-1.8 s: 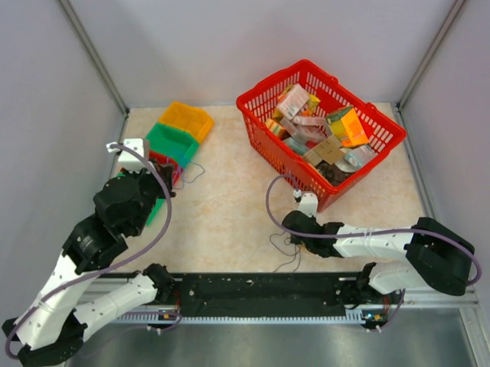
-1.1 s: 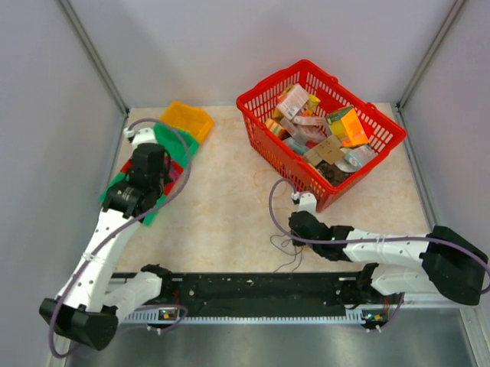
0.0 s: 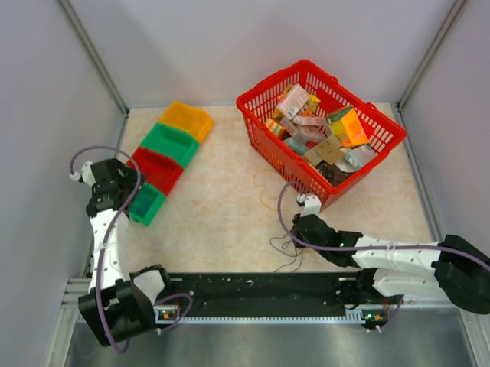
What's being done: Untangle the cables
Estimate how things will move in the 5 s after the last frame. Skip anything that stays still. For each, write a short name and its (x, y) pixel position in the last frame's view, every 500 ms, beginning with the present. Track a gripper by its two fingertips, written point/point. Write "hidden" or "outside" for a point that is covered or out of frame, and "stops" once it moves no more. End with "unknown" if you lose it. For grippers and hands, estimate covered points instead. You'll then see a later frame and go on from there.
dark purple cable: (288, 251) (289, 252) (289, 254) (263, 229) (229, 197) (199, 167) hidden (157, 176) stops
yellow cable: (279, 209) (279, 209) (279, 209) (279, 209) (279, 209) (279, 209) (279, 209) (278, 210) (275, 214) (271, 218) (272, 222)
orange cable: hidden hidden hidden hidden hidden hidden (302, 240) (301, 240) (299, 244) (296, 248) (295, 248)
robot's left gripper: (129, 200)/(141, 178) (235, 222)/(244, 223) (277, 251)/(282, 254) (262, 236)/(262, 236) (222, 183)/(222, 183) (181, 162)/(181, 162) (148, 154)/(148, 154) (128, 170)/(147, 153) (180, 173)/(195, 164) (231, 208)/(243, 210) (264, 228)/(274, 236)
robot's right gripper: (290, 231)/(291, 231) (283, 237)/(283, 237) (288, 229)/(288, 229) (290, 234)/(292, 234) (290, 239)/(291, 239) (294, 235)/(294, 235) (295, 234)/(295, 234) (296, 235)/(296, 235) (289, 240)/(289, 240) (258, 246)/(269, 238) (283, 238)/(299, 232)

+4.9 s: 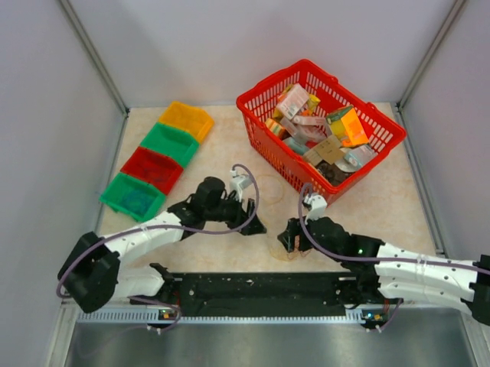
robot's left gripper: (254, 224)/(266, 231) (275, 237)/(287, 248) (274, 240)/(283, 247) (274, 246)/(284, 255) (269, 248)/(282, 258) (274, 259)/(276, 260) (273, 235)/(273, 235) (261, 213)/(270, 223) (272, 247)/(278, 272) (272, 231)/(279, 253) (281, 239)/(283, 251)
robot's right gripper: (279, 236)/(295, 230) (291, 248)/(305, 244) (294, 251)/(301, 249) (298, 244)/(298, 244) (303, 239)/(304, 239) (298, 247)/(309, 246) (303, 248)/(303, 248) (306, 246)/(306, 246) stops

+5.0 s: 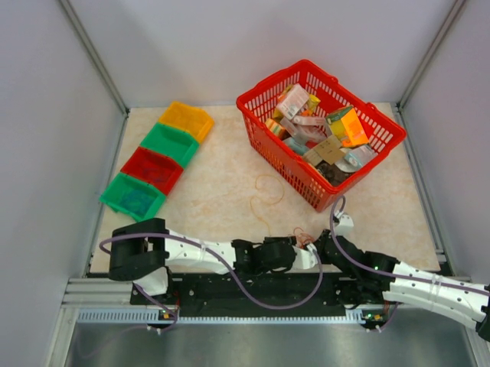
yellow cable: (271, 222) (268, 217) (234, 191) (170, 163) (209, 185) (226, 213) (219, 228) (217, 228) (217, 228) (216, 227) (212, 202)
robot's left gripper: (281, 240)/(283, 250) (270, 221)/(270, 221) (215, 162)/(215, 162) (167, 142)/(167, 142) (200, 149)/(200, 149) (221, 192)/(221, 192) (230, 212)/(234, 213) (216, 209)/(241, 209) (218, 217)/(238, 209) (219, 221)/(228, 215) (217, 198)/(217, 198)

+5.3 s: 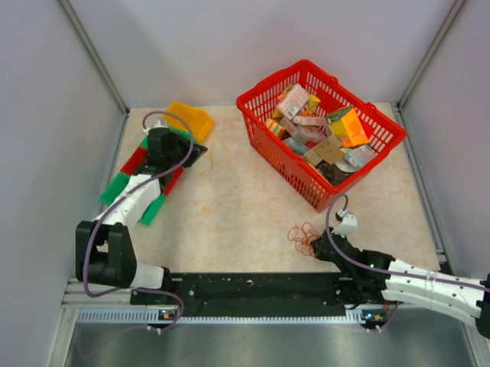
yellow cable: (207, 159) (179, 135) (180, 130) (181, 125) (184, 122) stops
orange cable: (302, 238) (302, 238) (302, 238) (302, 238) (302, 238) (302, 238) (291, 241) (273, 242) (279, 234) (276, 237) (274, 239)
orange cable: (305, 242) (305, 242) (305, 242) (305, 242) (305, 242) (305, 243) (294, 245) (276, 244) (282, 237) (280, 240) (278, 243)
robot's left gripper: (205, 149)/(205, 149) (178, 115)/(178, 115) (179, 97)/(179, 97) (196, 117)/(196, 117) (180, 121)/(180, 120) (172, 126)/(181, 117) (199, 153)/(210, 146) (253, 226)/(264, 230) (274, 242)/(274, 242) (247, 199)/(247, 199) (246, 233)/(262, 239)
robot's right gripper: (312, 242)/(313, 242) (312, 242)/(312, 242) (312, 242)/(312, 242) (312, 242)/(312, 242) (312, 242)/(312, 242) (312, 242)/(312, 242) (302, 246)/(302, 246) (280, 236)/(281, 236) (286, 231)/(287, 231) (297, 236)/(297, 236) (283, 243)/(296, 239)

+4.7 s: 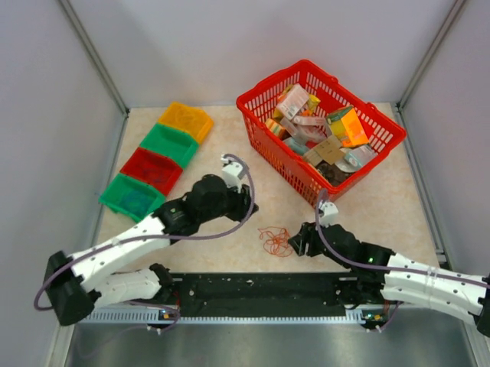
orange cable: (273, 239) (274, 239) (276, 239) (270, 223) (244, 192) (185, 169) (145, 158) (195, 166) (227, 180) (226, 175) (220, 170)
orange cable: (278, 243) (278, 243) (279, 242) (277, 233) (263, 217) (204, 191) (154, 171) (228, 192) (221, 206) (230, 204) (238, 200)
robot's left gripper: (250, 204)/(258, 208) (252, 240)/(266, 243) (265, 232)/(268, 233) (259, 213)/(259, 213) (235, 166)/(235, 166) (135, 139)/(135, 139) (140, 138)/(140, 138) (174, 145)/(174, 145) (224, 162)/(224, 162) (220, 161)/(220, 161) (212, 157)/(212, 157)
robot's right gripper: (289, 240)/(300, 236) (280, 246)/(292, 241) (280, 248)/(290, 246) (287, 248)/(290, 247) (285, 249)/(285, 249) (297, 241)/(297, 241) (292, 242)/(297, 240) (269, 241)/(285, 230) (251, 234)/(267, 220) (237, 217)/(252, 205) (240, 207)/(241, 207)

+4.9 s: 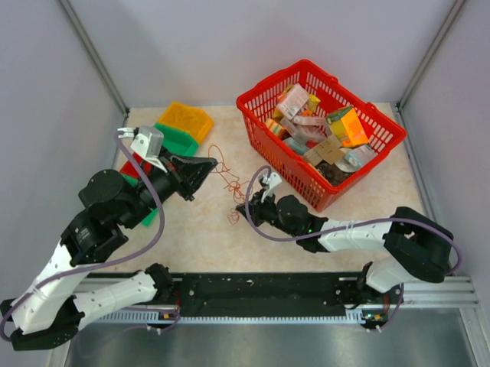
orange cable: (224, 170) (192, 169) (170, 170) (103, 178) (104, 171) (210, 172) (242, 197) (244, 244) (244, 249) stops
orange cable: (236, 200) (256, 203) (284, 209) (312, 214) (322, 221) (298, 230) (293, 227) (290, 220) (291, 236) (301, 252) (307, 257)
robot's left gripper: (217, 159)/(217, 159) (154, 149)/(154, 149) (137, 150)/(137, 150) (106, 160)/(106, 160) (90, 161)/(90, 161) (199, 158)/(199, 158) (237, 194)/(237, 194) (248, 204)/(264, 224) (267, 208)/(279, 227) (287, 224)/(299, 244) (293, 240)/(307, 262)
robot's right gripper: (237, 207)/(237, 206) (287, 218)/(287, 218) (319, 219)/(319, 219) (337, 217)/(337, 217) (334, 217)/(334, 217) (297, 233)/(297, 233) (295, 226)/(295, 225) (293, 213)/(293, 213) (288, 224)/(299, 220) (315, 220)/(332, 217) (332, 219)/(348, 218)

